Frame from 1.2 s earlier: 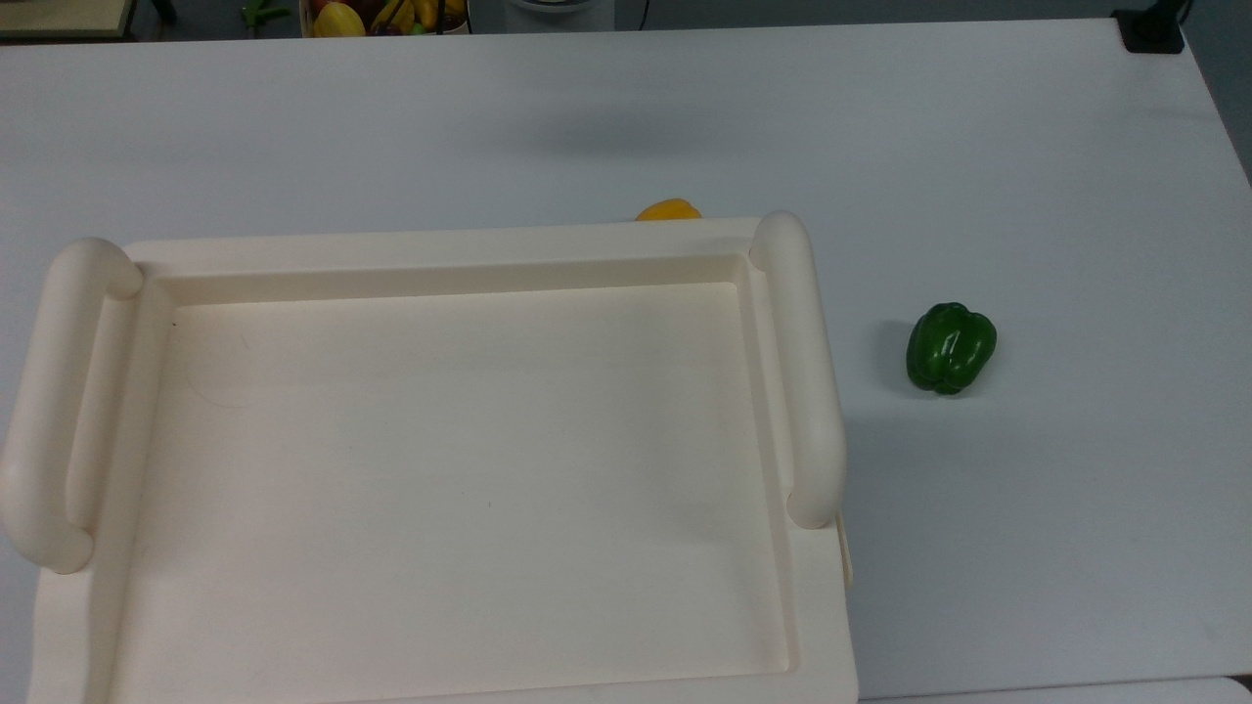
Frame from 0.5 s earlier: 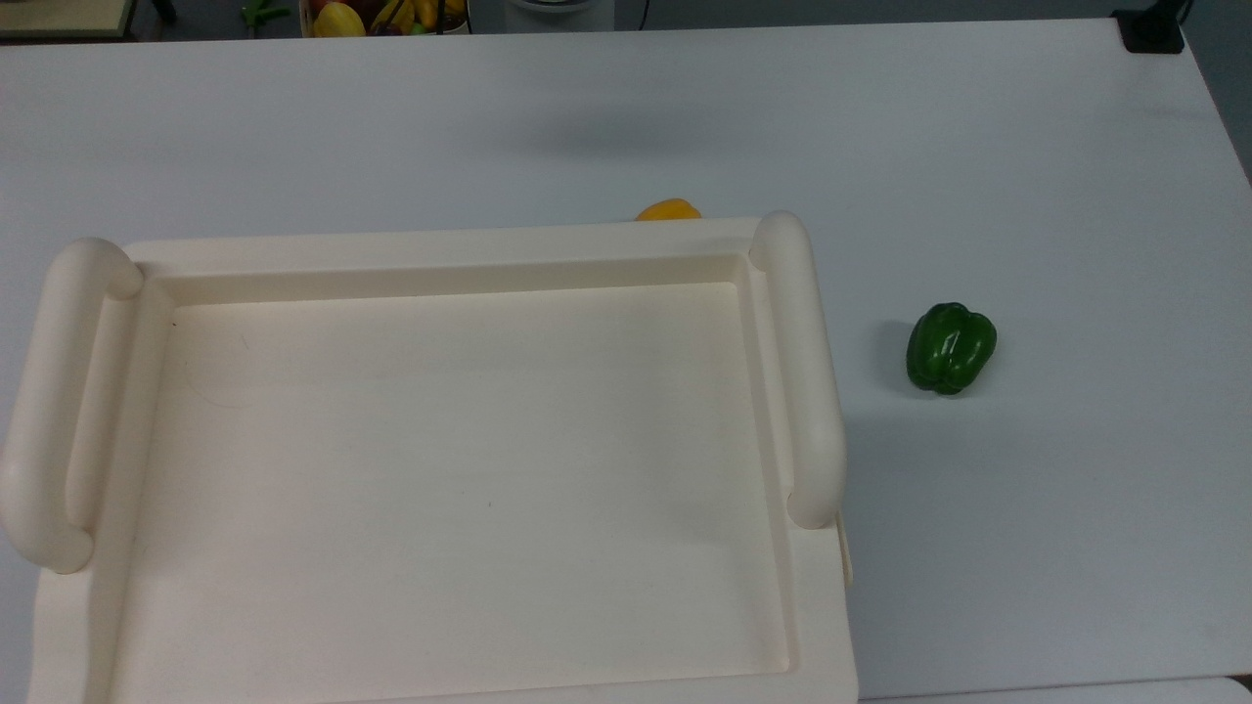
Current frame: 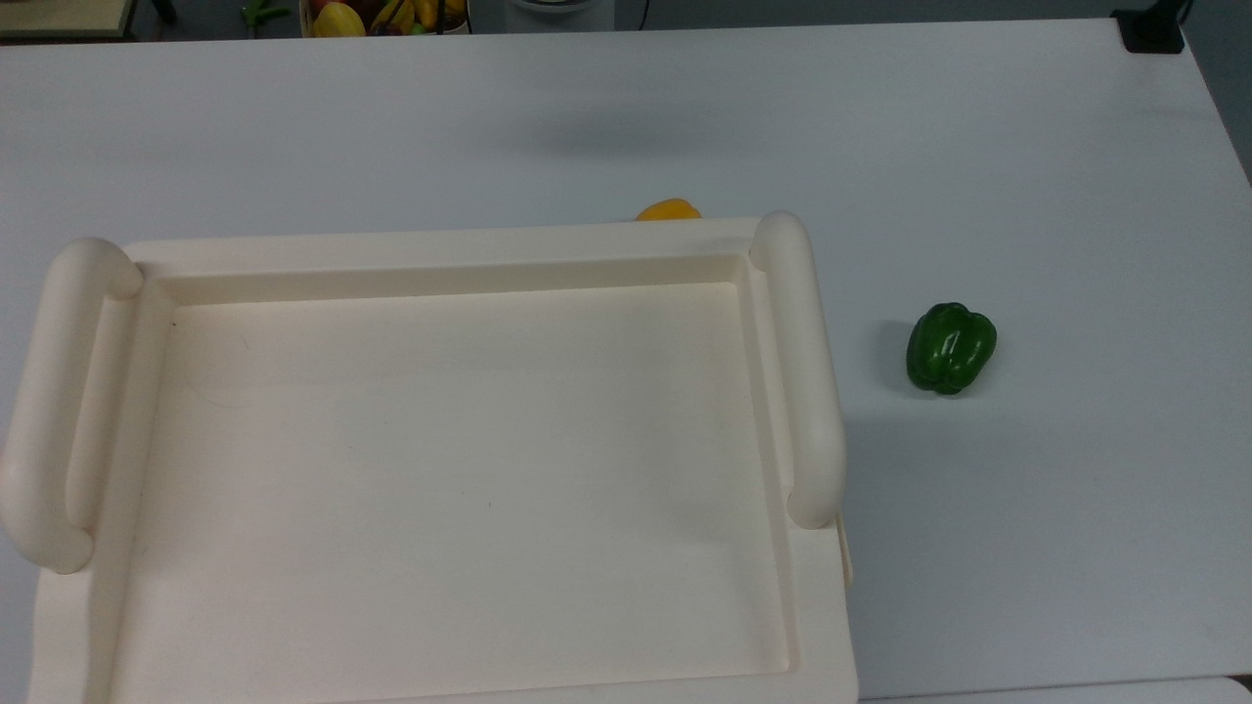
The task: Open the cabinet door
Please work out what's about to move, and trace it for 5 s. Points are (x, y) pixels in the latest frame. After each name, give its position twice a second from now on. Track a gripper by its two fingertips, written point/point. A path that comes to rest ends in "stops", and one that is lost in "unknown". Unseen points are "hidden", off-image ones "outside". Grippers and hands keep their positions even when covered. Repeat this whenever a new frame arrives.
gripper: outside outside (396, 35)/(521, 33) (456, 105)/(589, 98) (536, 204)/(670, 190) (590, 251)/(716, 233) (621, 284)/(722, 270) (630, 313)/(722, 300) (636, 325)/(704, 316) (663, 325)/(682, 323) (662, 323)/(682, 321)

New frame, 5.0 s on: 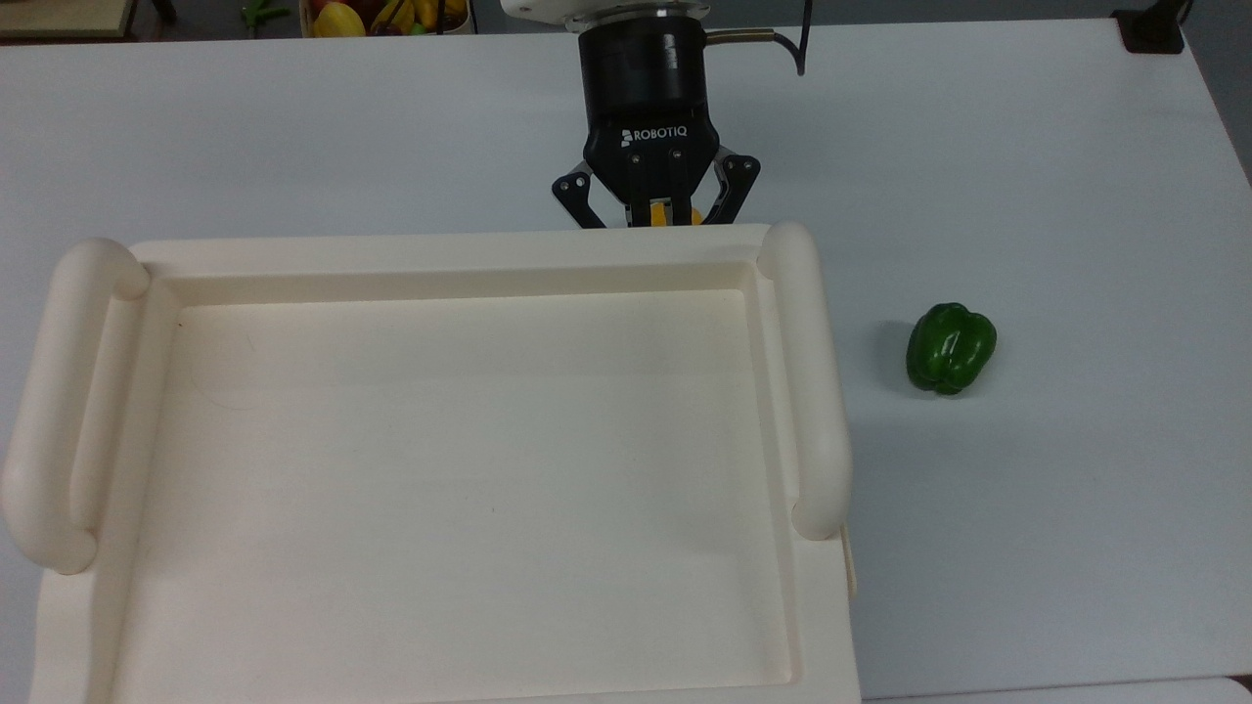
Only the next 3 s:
cream cabinet door: hidden hidden hidden (458, 276) (410, 231) (319, 187) (247, 170)
gripper: (662, 323)/(682, 321) (659, 312)/(679, 309) (648, 276)/(667, 274) (574, 231)/(636, 229) (439, 119)/(544, 130) (236, 13)/(355, 38) outside

